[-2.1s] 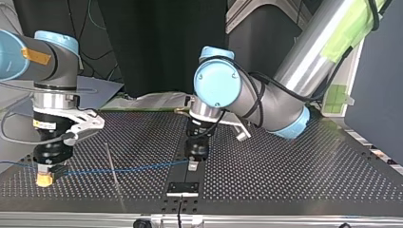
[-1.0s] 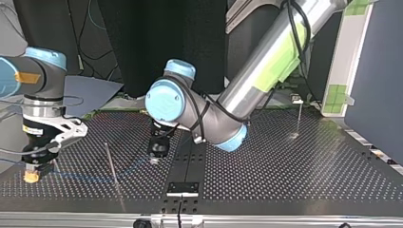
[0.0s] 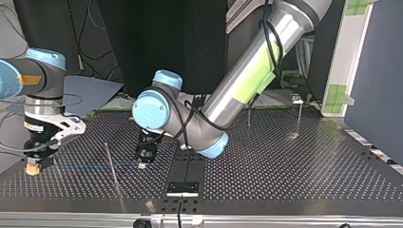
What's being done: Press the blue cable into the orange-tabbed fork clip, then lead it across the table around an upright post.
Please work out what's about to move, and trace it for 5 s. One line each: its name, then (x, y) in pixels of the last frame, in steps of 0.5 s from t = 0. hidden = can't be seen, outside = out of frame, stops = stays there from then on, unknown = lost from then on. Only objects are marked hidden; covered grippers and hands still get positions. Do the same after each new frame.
blue cable: (93, 166) (98, 162) (103, 157) (106, 155) (108, 155) (107, 157) (108, 160) (111, 161) (111, 159) stops
robot's left gripper: (141, 167) (149, 156) (149, 155) (153, 159) (152, 157) (153, 155) stops
robot's right gripper: (40, 165) (50, 157) (68, 142) (80, 130) (92, 118) (87, 111) (89, 106) (98, 100) (107, 95) (116, 84) (119, 83)

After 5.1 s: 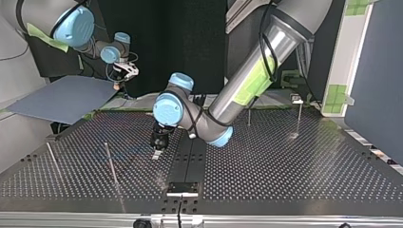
robot's left gripper: (155, 153) (155, 153) (148, 151) (141, 150) (131, 125) (135, 111) (121, 126) (123, 122) (121, 129) (130, 133) (128, 133)
robot's right gripper: (119, 86) (118, 96) stops

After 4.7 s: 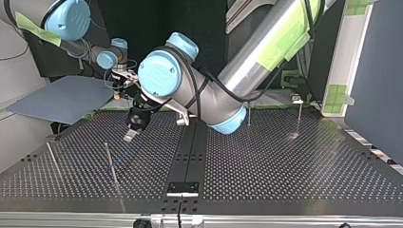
robot's left gripper: (129, 133) (131, 133) (141, 134) (150, 138) (150, 138) (150, 138) (149, 137) (146, 129) (148, 127) (150, 119) (157, 108)

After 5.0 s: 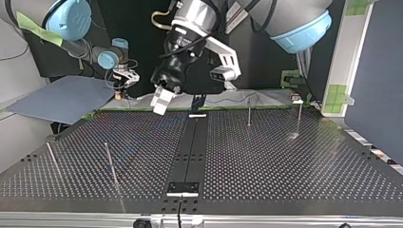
robot's left gripper: (157, 108) (165, 97) (168, 87) (175, 76) (183, 66) (192, 56) (203, 44) (217, 32) (222, 32) stops

